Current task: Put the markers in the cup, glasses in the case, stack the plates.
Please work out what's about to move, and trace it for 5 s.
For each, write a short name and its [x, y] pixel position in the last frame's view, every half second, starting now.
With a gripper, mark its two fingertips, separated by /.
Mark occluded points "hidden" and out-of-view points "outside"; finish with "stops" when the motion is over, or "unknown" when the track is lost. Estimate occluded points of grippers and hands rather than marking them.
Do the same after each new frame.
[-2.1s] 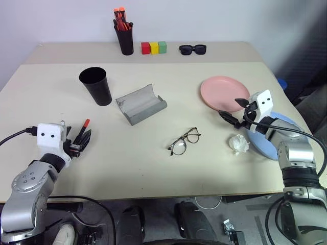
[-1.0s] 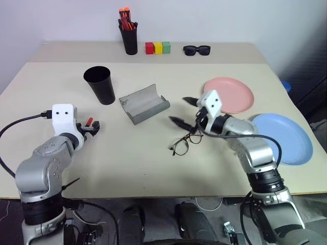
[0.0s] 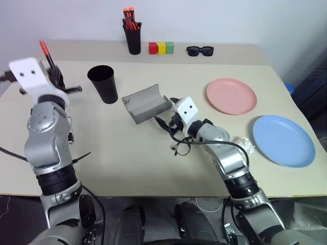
black marker with red cap: [52, 64] [85, 38] [97, 58] [109, 80] [110, 79] [111, 79] [111, 79] hidden hidden hidden [110, 80]
white marker: [70, 130] hidden [70, 130] hidden hidden [31, 56] [43, 37] hidden hidden hidden [107, 84]
left gripper: [52, 66]/[56, 65] [83, 40]/[88, 39] [83, 50]/[91, 48] [53, 47]/[73, 41] [42, 49]/[56, 46] [31, 52]/[39, 50] [52, 39]/[57, 38] [82, 46]/[86, 44] [107, 52]/[115, 52] [123, 68]/[142, 74] [150, 112]/[160, 121]
right gripper: [154, 116]/[170, 99] [148, 101]/[167, 88] [142, 102]/[162, 88] [139, 104]/[158, 90] [140, 106]/[159, 92] [141, 108]/[160, 93] [145, 99]/[165, 86] [147, 98]/[167, 85] [152, 98]/[172, 85] [168, 110]/[185, 93] [193, 133]/[208, 114]

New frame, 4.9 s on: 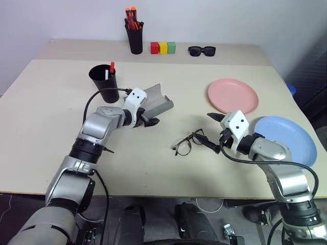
gray glasses case: [149, 104] [152, 111] [155, 120] [155, 120] [154, 120] [153, 119] [153, 119] [152, 119] [153, 119] [154, 119] [156, 119]
thin-framed eyeglasses: [189, 141] [190, 142] [190, 142] [190, 142] [190, 142] [189, 141] [188, 139] [169, 123] [148, 114] [153, 121] [157, 123]
left gripper: [149, 111]/[159, 120] [149, 119]/[156, 127] [149, 129]/[151, 135] [145, 136]/[148, 144] [141, 143]/[145, 152] [139, 146]/[143, 156] [139, 145]/[144, 155] [127, 140]/[133, 149] [116, 136]/[123, 144] [117, 132]/[124, 140] [125, 107]/[133, 114]
right gripper: [192, 133]/[206, 114] [195, 136]/[211, 117] [198, 140]/[214, 121] [196, 142]/[203, 122] [194, 144]/[193, 124] [190, 143]/[186, 126] [188, 137]/[188, 134] [170, 120]/[170, 116] [149, 112]/[150, 109] [154, 118]/[155, 115] [163, 119]/[169, 95]

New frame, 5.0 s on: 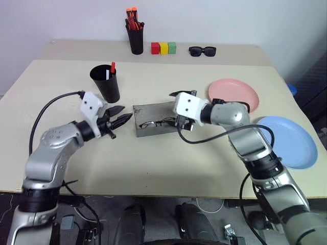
gray glasses case: [156, 119] [156, 120] [156, 122] [158, 128] [158, 128] [159, 128] [162, 128] [158, 128] stops
pink plate: [234, 97] [233, 96] [233, 96] [233, 96] [234, 96] [246, 94] [283, 93] [288, 139] stops
crumpled white paper ball: hidden hidden hidden hidden [245, 148] [246, 148] [249, 150] [245, 146] [246, 146] [254, 136] [267, 123]
left gripper: [125, 107]/[133, 114] [145, 91]/[149, 93] [147, 101]/[150, 104] [151, 119]/[154, 122] [157, 120]/[159, 123] [155, 123]/[157, 125] [158, 121]/[160, 124] [169, 124]/[170, 126] [167, 126]/[169, 128] [169, 126]/[170, 128] [151, 125]/[153, 127]
right gripper: [163, 119]/[169, 95] [185, 142]/[195, 118] [191, 145]/[205, 127] [191, 137]/[205, 120] [226, 106]/[232, 102] [234, 108]/[237, 105] [269, 114]/[272, 110] [268, 152]/[283, 136] [229, 154]/[243, 136] [245, 139]/[252, 130] [249, 124]/[257, 115]

